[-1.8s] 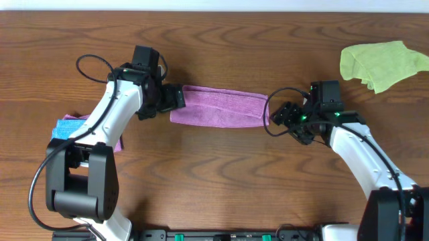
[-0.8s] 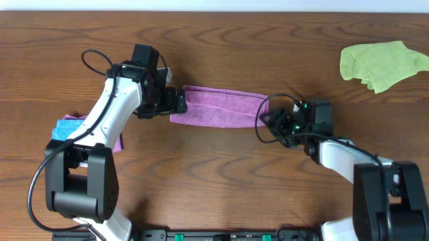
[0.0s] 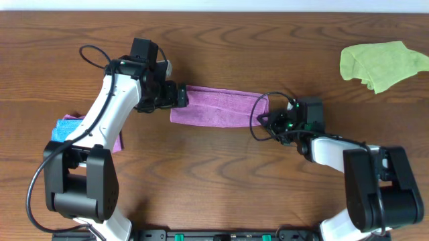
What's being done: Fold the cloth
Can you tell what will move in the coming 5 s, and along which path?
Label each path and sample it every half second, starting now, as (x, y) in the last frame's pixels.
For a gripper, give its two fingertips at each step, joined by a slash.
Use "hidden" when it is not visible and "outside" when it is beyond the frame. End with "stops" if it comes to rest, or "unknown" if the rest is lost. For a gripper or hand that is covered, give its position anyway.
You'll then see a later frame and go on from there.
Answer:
purple cloth with white tag: (219, 107) (220, 107) (221, 107) (221, 107) (219, 106) (216, 106) (211, 105) (210, 105) (207, 105) (201, 104) (196, 103)
robot's left gripper: (159, 106)/(187, 102) (175, 93)/(182, 91) (189, 101)/(189, 100) (185, 107)/(185, 107) (183, 105)/(184, 105) (185, 108)/(186, 108) (185, 109)/(186, 108) (185, 105)/(185, 105) (172, 96)/(173, 96) (150, 95)/(150, 95) (149, 98)/(150, 98)
robot's right gripper: (259, 118)/(262, 122) (262, 119)/(262, 119) (262, 119)/(262, 119) (262, 119)/(262, 119) (260, 111)/(260, 111) (253, 102)/(253, 102) (238, 97)/(238, 97) (235, 96)/(235, 96) (229, 98)/(229, 98) (215, 92)/(215, 92) (204, 98)/(204, 98)

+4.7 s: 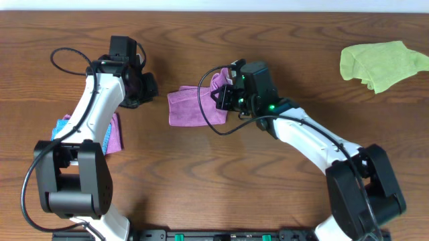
purple cloth with white tag: (199, 103) (195, 103) (192, 104) stops
robot's left gripper: (149, 97)/(150, 97) (147, 98)/(148, 98) (130, 99)/(130, 99) (130, 99)/(130, 99) (130, 99)/(130, 99) (130, 99)/(130, 99) (130, 100)/(130, 100) (129, 94)/(130, 94) (134, 94)/(135, 93) (136, 93)/(137, 92) (140, 93)/(141, 92)
robot's right gripper: (211, 95)/(211, 95) (195, 98)/(195, 98) (179, 100)/(179, 100) (175, 108)/(175, 108) (174, 112)/(174, 112) (166, 115)/(177, 114) (159, 110)/(175, 108) (195, 89)/(223, 89) (242, 91)/(275, 85) (276, 130)/(310, 129) (298, 157)/(332, 166)

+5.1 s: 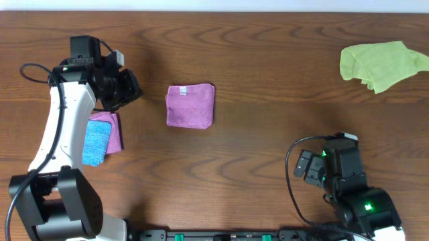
robot's left gripper: (140, 94)/(142, 93) (147, 114)/(153, 108) (154, 130)/(166, 112) (163, 125)/(178, 103) (164, 137)/(181, 115) (170, 132)/(181, 109) (168, 129)/(178, 107) (169, 125)/(180, 104) (171, 122)/(176, 111) (173, 119)/(174, 118) (181, 111)/(181, 110)

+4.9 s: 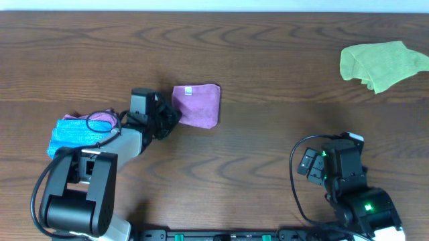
purple cloth with white tag: (196, 105) (192, 100) (158, 106) (129, 112) (119, 118) (109, 118) (102, 119) (97, 122) (92, 126) (83, 129) (79, 132)
robot's left gripper: (180, 114)/(180, 113) (170, 98)/(171, 97) (130, 99)/(131, 99) (114, 105)/(115, 105) (104, 113)/(104, 112) (90, 114)/(90, 114) (83, 109)/(83, 109) (74, 120)/(74, 120) (69, 128)/(69, 127) (60, 134)/(60, 133) (52, 140)/(57, 132)

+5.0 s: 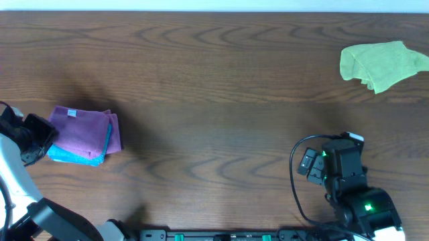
robot's left gripper: (52, 140)/(57, 132) (47, 148)/(64, 119) (45, 144)/(63, 115) (64, 140)/(79, 112) (90, 142)/(95, 114) (82, 132)/(101, 106) (91, 123)/(119, 109) (97, 139)/(130, 133) (104, 146)/(137, 142) (111, 143)/(145, 143) (107, 144)/(141, 142)

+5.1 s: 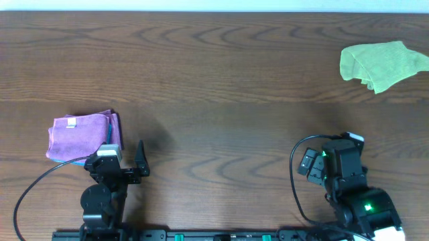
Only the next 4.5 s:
robot's right gripper: (308, 154)/(343, 166) (308, 154)/(343, 166) (308, 154)/(343, 166) (312, 153)/(347, 166) (306, 160)/(341, 164) (303, 164)/(339, 164) stops

